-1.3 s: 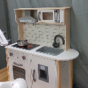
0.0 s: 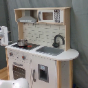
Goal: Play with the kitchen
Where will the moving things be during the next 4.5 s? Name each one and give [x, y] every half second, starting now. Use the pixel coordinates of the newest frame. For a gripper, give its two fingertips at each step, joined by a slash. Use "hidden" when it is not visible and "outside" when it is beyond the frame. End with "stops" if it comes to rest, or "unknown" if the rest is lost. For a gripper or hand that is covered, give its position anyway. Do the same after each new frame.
gripper: [11, 33]/[11, 40] [13, 35]/[13, 42] [16, 37]/[14, 44] [17, 37]/[14, 44] [17, 37]/[14, 43] [18, 37]/[13, 43] [18, 38]/[13, 43] [19, 40]/[13, 44] [19, 40]/[13, 44] [20, 41]/[15, 45]

